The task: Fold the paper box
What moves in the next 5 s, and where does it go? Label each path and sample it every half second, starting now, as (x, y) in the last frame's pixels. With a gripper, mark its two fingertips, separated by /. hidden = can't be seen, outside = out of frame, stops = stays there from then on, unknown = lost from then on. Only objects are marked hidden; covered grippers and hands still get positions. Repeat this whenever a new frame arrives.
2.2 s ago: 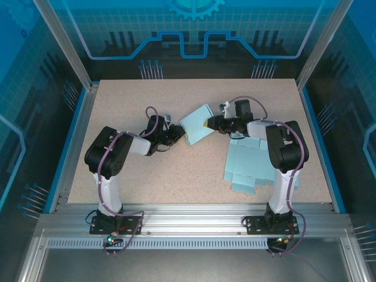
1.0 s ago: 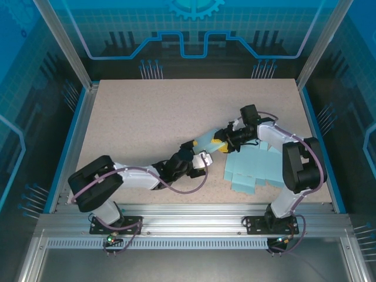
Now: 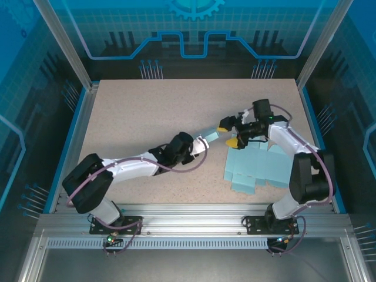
light blue paper box: (204, 140) (196, 147) (197, 149) (196, 149) (196, 147) (197, 144) (198, 142) (198, 141) (196, 142) stops
robot's left gripper: (191, 141)/(195, 148) (185, 147)/(188, 154) (186, 147)/(189, 156) (185, 147)/(188, 154) (185, 146)/(188, 154) (184, 144)/(187, 153) (185, 142)/(188, 150) (185, 141)/(188, 149) (184, 141)/(188, 149) (178, 128)/(188, 143) (167, 139)/(177, 142)
robot's right gripper: (217, 130)/(225, 142) (225, 126)/(235, 130) (214, 138)/(224, 135) (209, 135)/(217, 131) (208, 136)/(216, 133) (210, 135)/(212, 135) stops

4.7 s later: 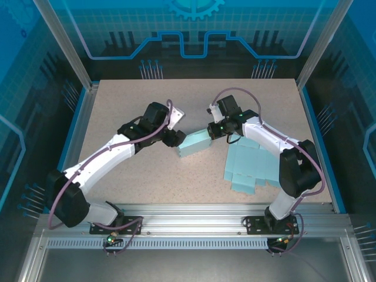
robot's left gripper: (170, 125)/(182, 135) (169, 143)/(177, 146) (171, 147)/(177, 148) (176, 145)/(178, 146) (176, 145)/(180, 146) (175, 143)/(180, 144) (174, 144)/(178, 145) (177, 146)/(180, 147) (178, 144)/(181, 145) (178, 143)/(182, 143) (178, 141)/(181, 140)

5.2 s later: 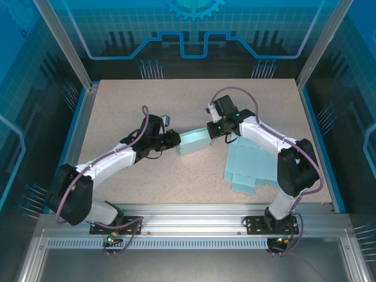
light blue paper box: (194, 142) (193, 142) (192, 142) (192, 143) (192, 143) (192, 143) (193, 143) (196, 145) (199, 149) (198, 149) (196, 148)
robot's left gripper: (178, 140)/(180, 139) (177, 139)/(178, 139) (175, 141)/(175, 141) (176, 143)/(177, 143) (167, 145)/(184, 144) (164, 140)/(179, 135) (175, 140)/(179, 137) (178, 134)/(180, 133) (183, 137)/(184, 136) (184, 137)/(185, 137) (181, 137)/(181, 137)
robot's right gripper: (210, 131)/(211, 131) (209, 131)/(210, 131) (207, 131)/(208, 131) (209, 133)/(209, 133) (209, 134)/(210, 134) (209, 134)/(210, 134) (209, 136)/(213, 134) (208, 141)/(219, 138) (203, 136)/(217, 135) (211, 149)/(221, 150) (213, 145)/(216, 146)

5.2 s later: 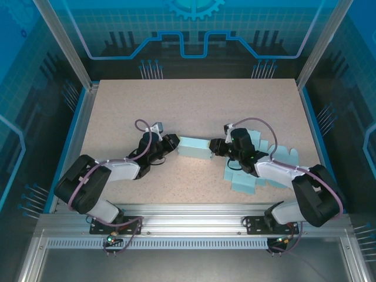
light blue paper box: (195, 148) (189, 155) (188, 158) (187, 160) (187, 162) (183, 154) (179, 142) (174, 131) stops
robot's left gripper: (177, 139)/(178, 138) (164, 152)/(170, 148) (165, 158)/(172, 155) (166, 165)/(173, 162) (162, 179)/(170, 176) (162, 176)/(173, 172) (164, 166)/(171, 164) (154, 141)/(159, 137) (147, 139)/(159, 130) (191, 162)/(208, 160) (220, 179)/(231, 177)
robot's right gripper: (210, 144)/(214, 144) (203, 152)/(208, 152) (203, 155)/(208, 154) (202, 161)/(208, 160) (212, 184)/(219, 183) (205, 176)/(217, 174) (193, 169)/(204, 168) (179, 141)/(190, 140) (198, 131)/(213, 130) (267, 150)/(287, 160) (273, 159)/(289, 174)

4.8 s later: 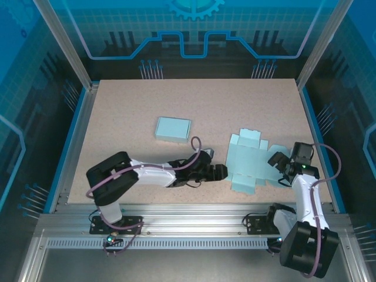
flat light blue box blank: (259, 162) (260, 161) (258, 156) (249, 145) (234, 133) (235, 130) (234, 144) (232, 147) (229, 150) (229, 145) (230, 137)
robot's left gripper: (212, 174)/(225, 172) (225, 178)/(234, 175) (231, 176)/(231, 176) (216, 143)/(216, 143) (199, 133)/(199, 133) (199, 111)/(199, 111) (204, 121)/(204, 121) (212, 117)/(212, 117) (211, 121)/(211, 122) (212, 118)/(212, 118) (211, 118)/(211, 118)
robot's right gripper: (275, 161)/(291, 176) (273, 156)/(289, 170) (272, 155)/(287, 169) (262, 150)/(277, 161) (243, 145)/(261, 151) (237, 131)/(256, 132) (241, 130)/(262, 130) (249, 127)/(268, 130) (244, 129)/(261, 132) (237, 125)/(251, 130) (235, 123)/(247, 134)

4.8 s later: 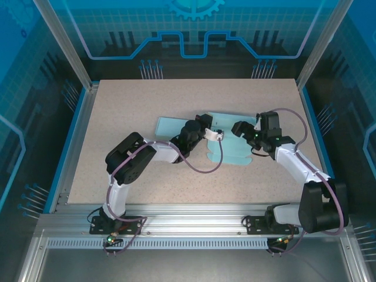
flat light blue box blank: (231, 136) (230, 139) (239, 142) (241, 142) (242, 144) (241, 149) (235, 150) (226, 146) (222, 145) stops
robot's left gripper: (211, 116)/(211, 117) (209, 121)/(209, 121) (209, 131)/(209, 132) (219, 118)/(225, 134) (219, 127)/(226, 139) (221, 129)/(222, 131) (216, 129)/(216, 130) (210, 123)/(210, 124) stops
robot's right gripper: (234, 129)/(247, 138) (233, 118)/(242, 128) (234, 118)/(234, 118) (233, 119)/(234, 120) (233, 122)/(233, 122) (233, 124)/(234, 125) (235, 126)/(241, 133) (249, 142)/(255, 148) (238, 140)/(246, 143) (228, 133)/(234, 135) (228, 138)/(235, 140)

